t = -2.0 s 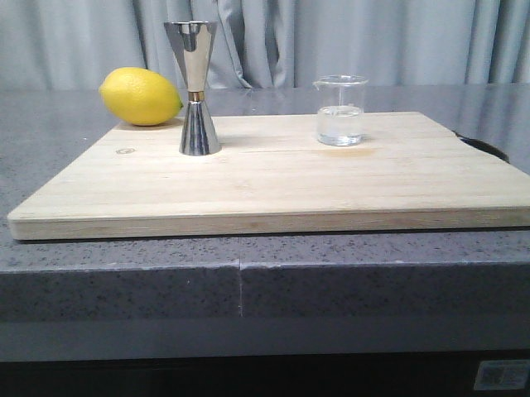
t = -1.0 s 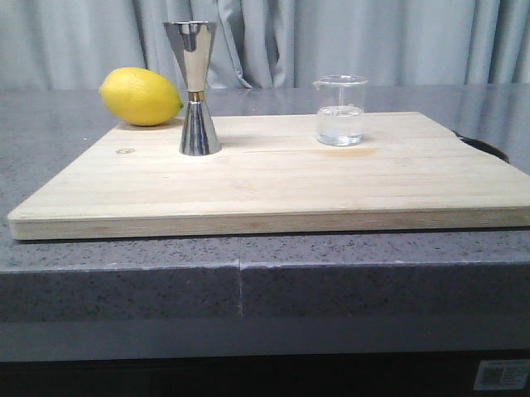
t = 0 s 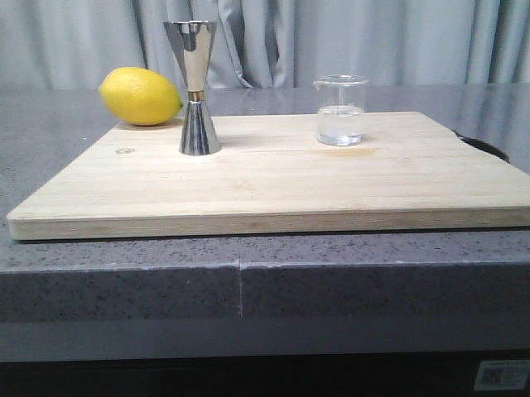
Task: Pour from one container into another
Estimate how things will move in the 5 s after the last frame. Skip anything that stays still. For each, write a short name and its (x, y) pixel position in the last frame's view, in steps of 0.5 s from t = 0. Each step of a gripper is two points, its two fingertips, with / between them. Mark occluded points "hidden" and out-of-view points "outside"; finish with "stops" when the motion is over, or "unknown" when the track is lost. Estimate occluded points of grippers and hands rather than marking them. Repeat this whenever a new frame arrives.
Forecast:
robot's left gripper: outside outside outside outside outside outside outside outside (130, 33)/(155, 33) (142, 69)/(161, 70) (153, 86)/(171, 90)

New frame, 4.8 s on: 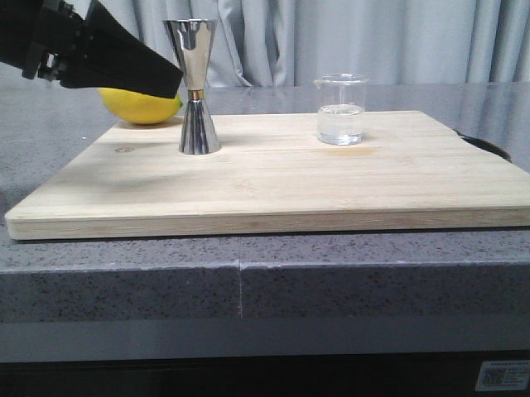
steel double-cone jigger: (195, 88) (195, 88) (195, 88) (195, 88) (195, 88) (195, 88) (198, 87) (199, 87) (201, 77) (201, 71) (202, 71)
robot's left gripper: (150, 78)/(168, 80) (154, 79)/(173, 82) (153, 78)/(173, 82) (169, 94)/(189, 96) (205, 101)/(225, 103) (207, 102)/(222, 104) (210, 102)/(217, 103) (212, 101)/(217, 102) (213, 97)/(218, 98) (212, 85)/(217, 86) (212, 85)/(217, 86)
robot's right gripper: outside outside outside outside outside outside outside outside (484, 56)/outside (470, 97)/outside (393, 128)/(447, 109)

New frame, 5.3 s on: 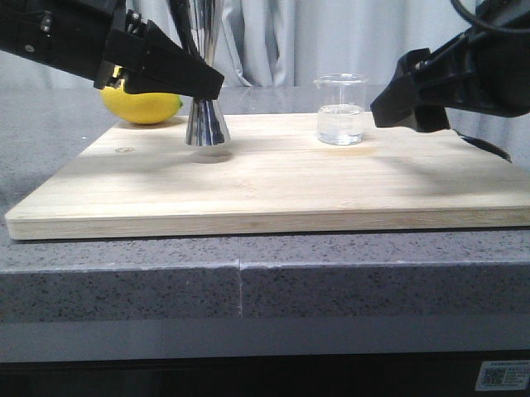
steel double-cone jigger: (202, 71) (202, 72) (202, 72) (202, 72) (202, 72) (202, 72) (203, 71) (203, 71) (205, 70) (207, 67) (208, 61)
robot's right gripper: (385, 110)/(439, 92) (361, 116)/(414, 98) (359, 108)/(413, 92) (358, 108)/(412, 92) (358, 108)/(412, 92) (358, 107)/(412, 92) (351, 104)/(404, 91) (324, 131)/(375, 120) (320, 125)/(371, 114) (318, 124)/(369, 114) (316, 119)/(368, 108)

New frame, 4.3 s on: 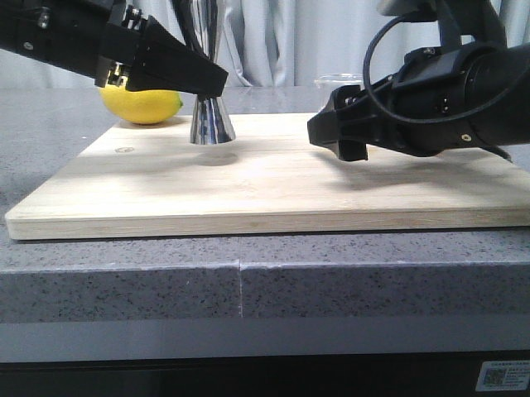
steel double-cone jigger: (206, 69) (207, 63) (208, 58) (210, 53) (210, 53) (209, 55) (209, 57) stops
robot's left gripper: (216, 82)/(220, 83) (216, 82)/(220, 83) (216, 82)/(220, 83) (220, 65)/(223, 66) (220, 65)/(223, 66) (220, 66)/(223, 67) (220, 68)/(223, 69) stops
robot's right gripper: (318, 127)/(369, 116) (317, 123)/(368, 112) (315, 114)/(367, 104) (312, 126)/(362, 115) (310, 117)/(361, 107) stops

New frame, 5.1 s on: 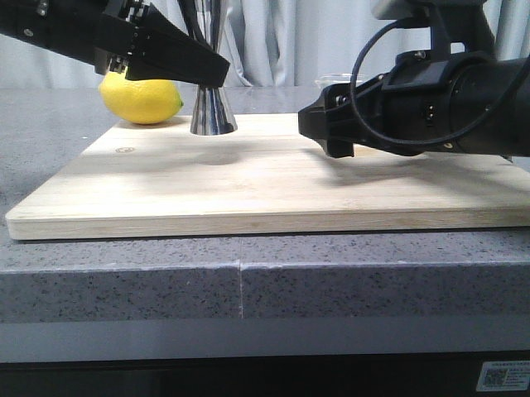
robot's right gripper: (308, 120)/(359, 109) (308, 120)/(359, 109) (308, 120)/(359, 109) (308, 120)/(359, 109) (308, 120)/(359, 110) (312, 126)/(361, 117) (316, 116)/(365, 108) (318, 118)/(356, 110) (314, 114)/(352, 107) stops

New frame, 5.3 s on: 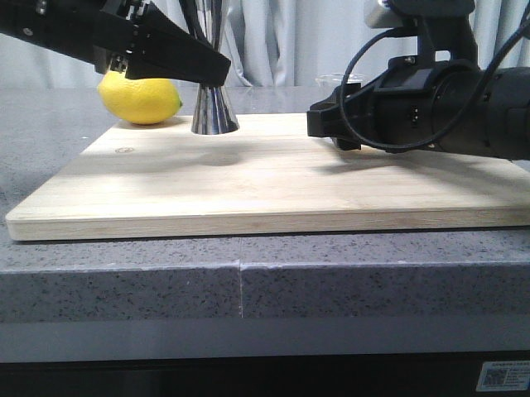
small glass beaker with clear liquid: (340, 110) (340, 110) (341, 103) (342, 87) (346, 57) (349, 18) (338, 0) (310, 0) (290, 0) hidden hidden
robot's right gripper: (315, 114)/(348, 108) (315, 114)/(348, 108) (315, 115)/(346, 108) (314, 110)/(346, 104) (322, 65)/(355, 58) (331, 9)/outside outside outside outside outside outside

